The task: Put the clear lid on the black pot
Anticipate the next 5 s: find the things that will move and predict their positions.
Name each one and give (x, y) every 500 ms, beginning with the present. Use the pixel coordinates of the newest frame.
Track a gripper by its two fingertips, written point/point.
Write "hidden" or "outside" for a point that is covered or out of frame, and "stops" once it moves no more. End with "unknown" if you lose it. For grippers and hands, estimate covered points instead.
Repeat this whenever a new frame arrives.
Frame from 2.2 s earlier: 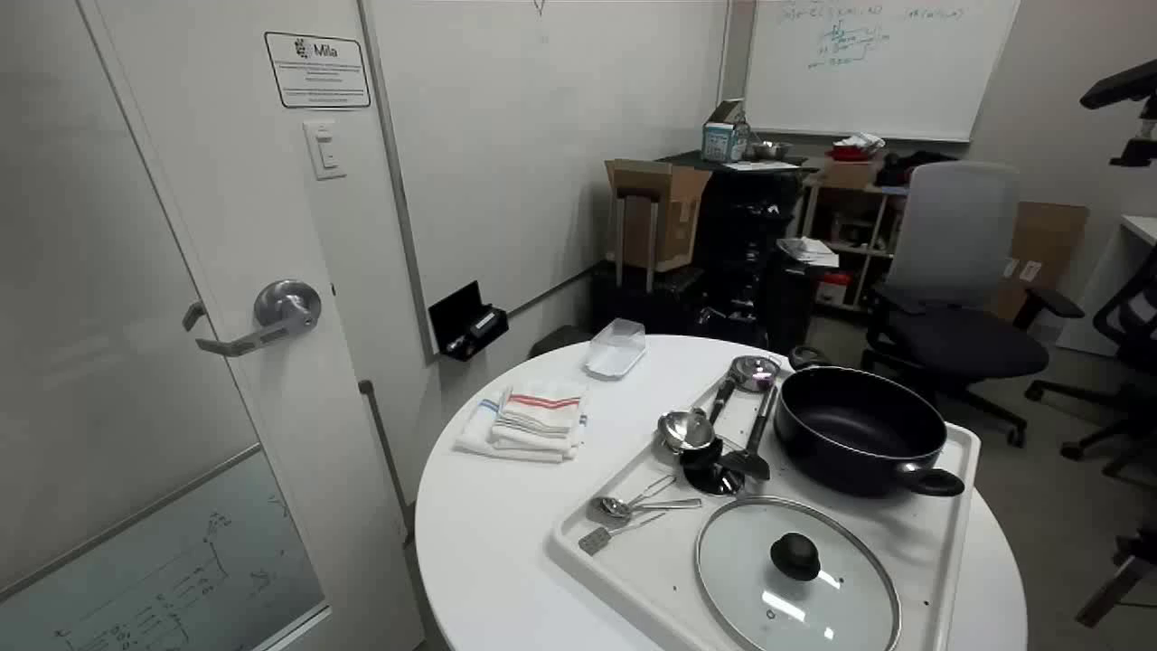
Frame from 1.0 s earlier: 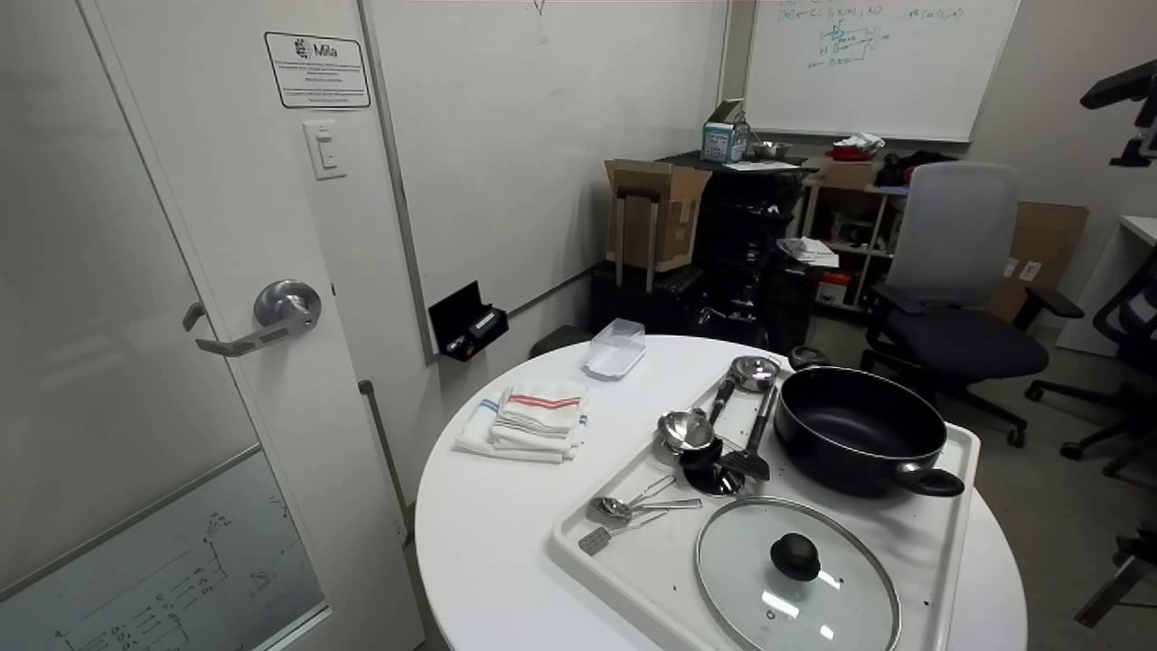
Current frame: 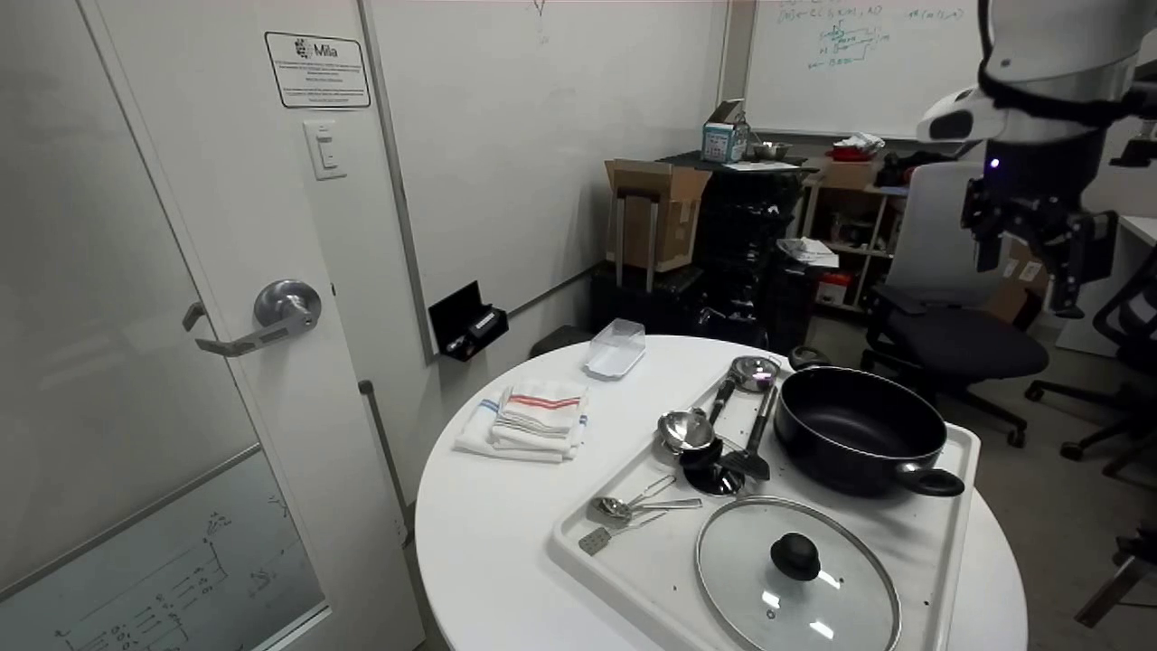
clear glass lid with black knob: (797, 575) (797, 575) (797, 575) (797, 575) (797, 575) (797, 575) (797, 575) (793, 573) (788, 570) (793, 571) (797, 549)
gripper: (986, 265)/(1049, 303) (919, 340)/(989, 382) (885, 400)/(956, 441) (855, 451)/(926, 493) (808, 502)/(878, 545) (768, 520)/(832, 564) (757, 523)/(817, 566) (770, 533)/(804, 558) (768, 530)/(800, 553) (772, 532)/(805, 556) (777, 511)/(813, 535)

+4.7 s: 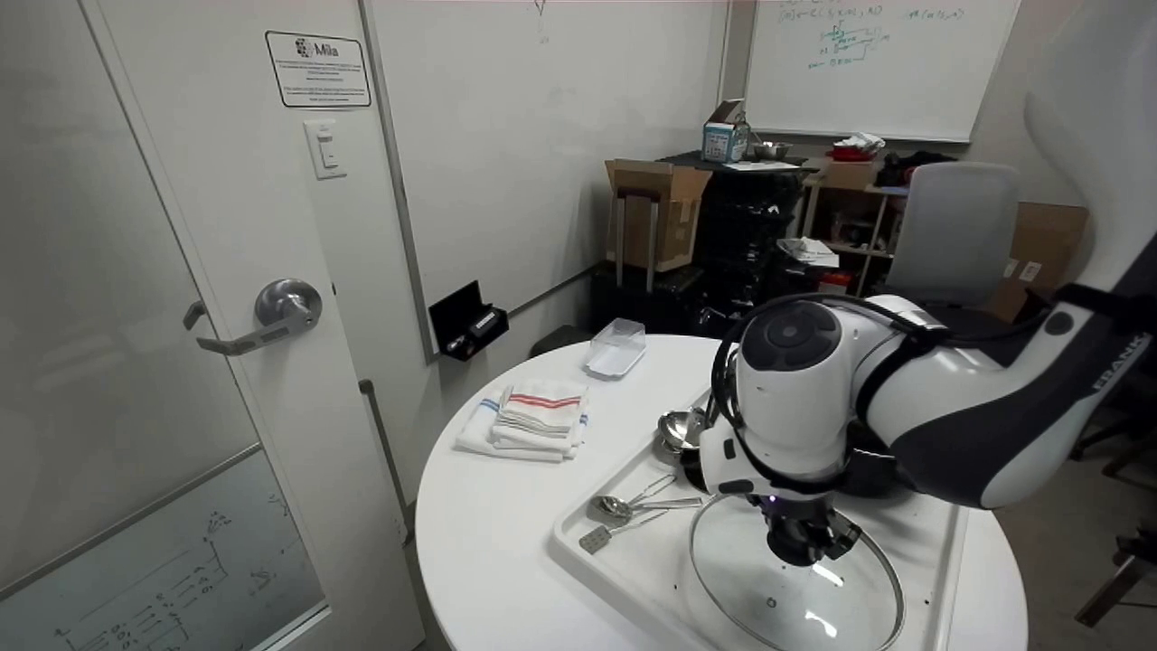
clear glass lid with black knob: (795, 568) (799, 532) (797, 476) (816, 440) (833, 407) (842, 398) (851, 388) (859, 382) (861, 393) (863, 398) (866, 403)
gripper: (774, 527)/(809, 551) (778, 491)/(815, 515) (781, 436)/(813, 460) (801, 393)/(826, 415) (825, 373)/(846, 394) (842, 359)/(859, 379) (851, 347)/(867, 366) (852, 352)/(868, 370) (851, 363)/(867, 381) (852, 368)/(868, 385) (857, 374)/(874, 392)

